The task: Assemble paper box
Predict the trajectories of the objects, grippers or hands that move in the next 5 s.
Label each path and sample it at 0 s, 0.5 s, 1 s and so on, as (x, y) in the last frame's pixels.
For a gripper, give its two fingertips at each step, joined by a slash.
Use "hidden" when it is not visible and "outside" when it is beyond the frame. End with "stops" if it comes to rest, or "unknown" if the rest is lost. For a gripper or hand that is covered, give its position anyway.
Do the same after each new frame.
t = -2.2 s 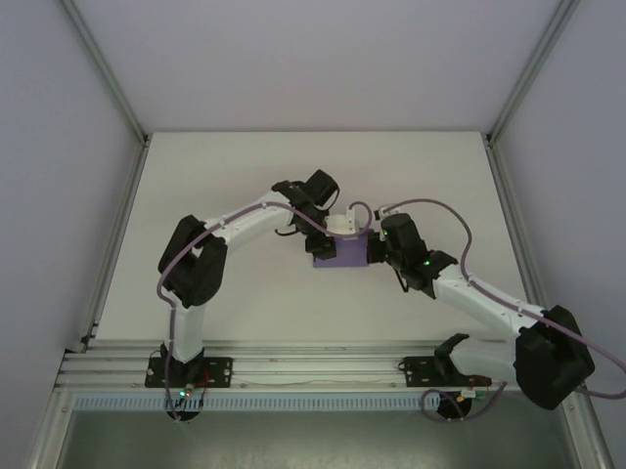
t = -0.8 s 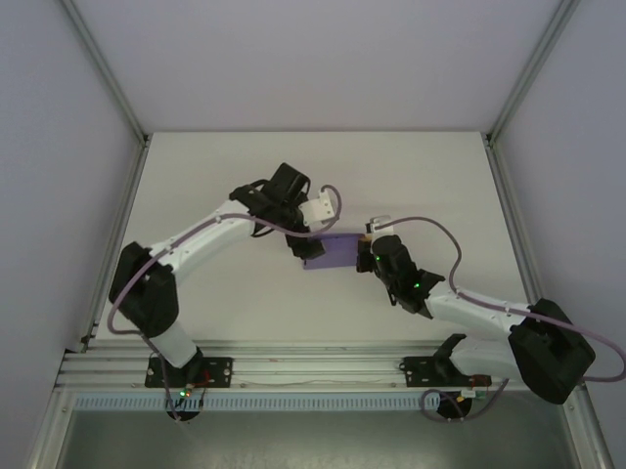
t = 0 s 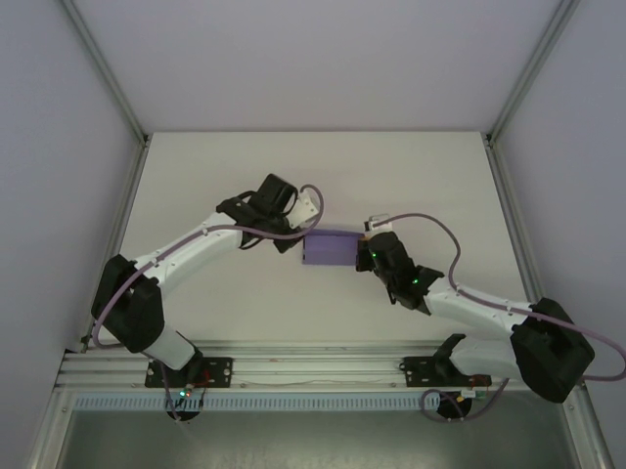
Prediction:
robot's left gripper: (301, 233)/(301, 233) (305, 235)/(305, 235) (305, 237)/(306, 237) (307, 236)/(308, 236) (308, 234)/(309, 234) (306, 236)/(306, 236) (305, 238)/(306, 238) (303, 246)/(303, 246) (291, 247)/(301, 247) (294, 231)/(304, 232) (297, 231)/(305, 232)

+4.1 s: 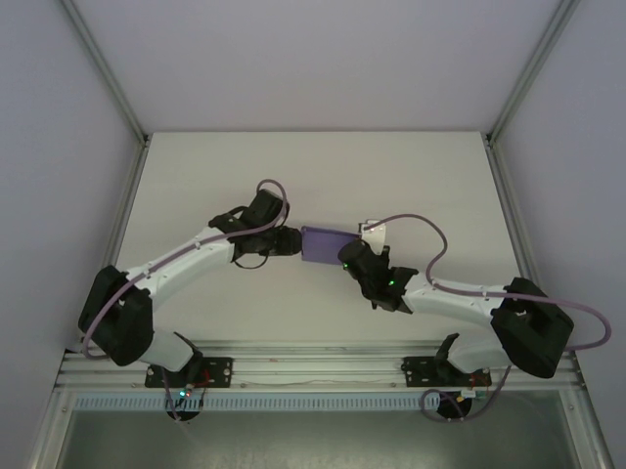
robot's left gripper: (288, 245)/(301, 245) (295, 232)/(304, 233) (299, 231)/(306, 232) (304, 231)/(305, 231) (304, 233)/(305, 233) (303, 232)/(303, 232) (308, 233)/(309, 233) (309, 233)/(309, 233) (309, 233)/(309, 233) (307, 236)/(315, 238) (292, 217)/(311, 218)
robot's right gripper: (354, 242)/(354, 242) (354, 242)/(354, 242) (354, 242)/(354, 242) (354, 242)/(354, 242) (353, 241)/(353, 241) (348, 241)/(364, 238) (354, 224)/(373, 222) (356, 223)/(373, 222) (356, 228)/(371, 230) (356, 234)/(368, 236) (354, 233)/(366, 236)

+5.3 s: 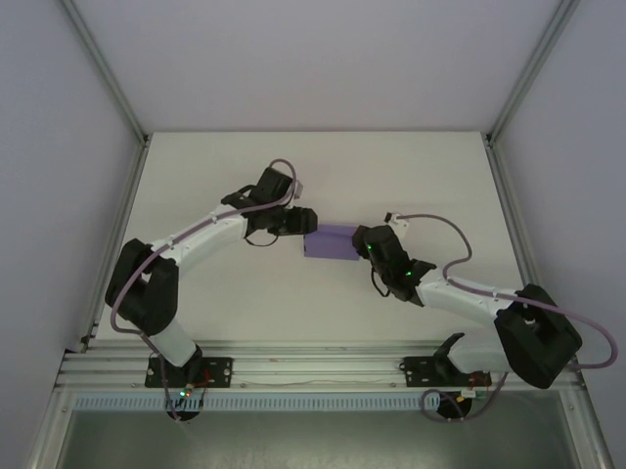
robot's left gripper: (300, 227)/(317, 226) (302, 236)/(315, 235) (306, 237)/(311, 236) (307, 236)/(310, 236) (305, 225)/(315, 223) (286, 213)/(314, 211) (251, 205)/(284, 202) (250, 213)/(284, 210) (247, 213)/(281, 210) (238, 218)/(272, 214) (217, 212)/(252, 205)
robot's right gripper: (355, 234)/(366, 237) (355, 236)/(367, 239) (356, 235)/(361, 237) (357, 236)/(359, 236) (356, 232)/(363, 233) (338, 220)/(372, 215) (327, 254)/(336, 220) (330, 250)/(331, 224) (332, 229)/(333, 215) (331, 245)/(326, 218) (339, 253)/(356, 218)

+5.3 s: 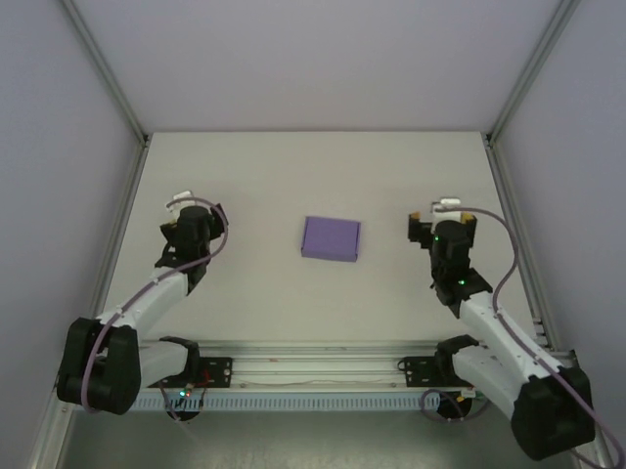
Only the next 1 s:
robot's right gripper: (411, 215)/(449, 207) (417, 225)/(452, 221) (416, 220)/(450, 219)

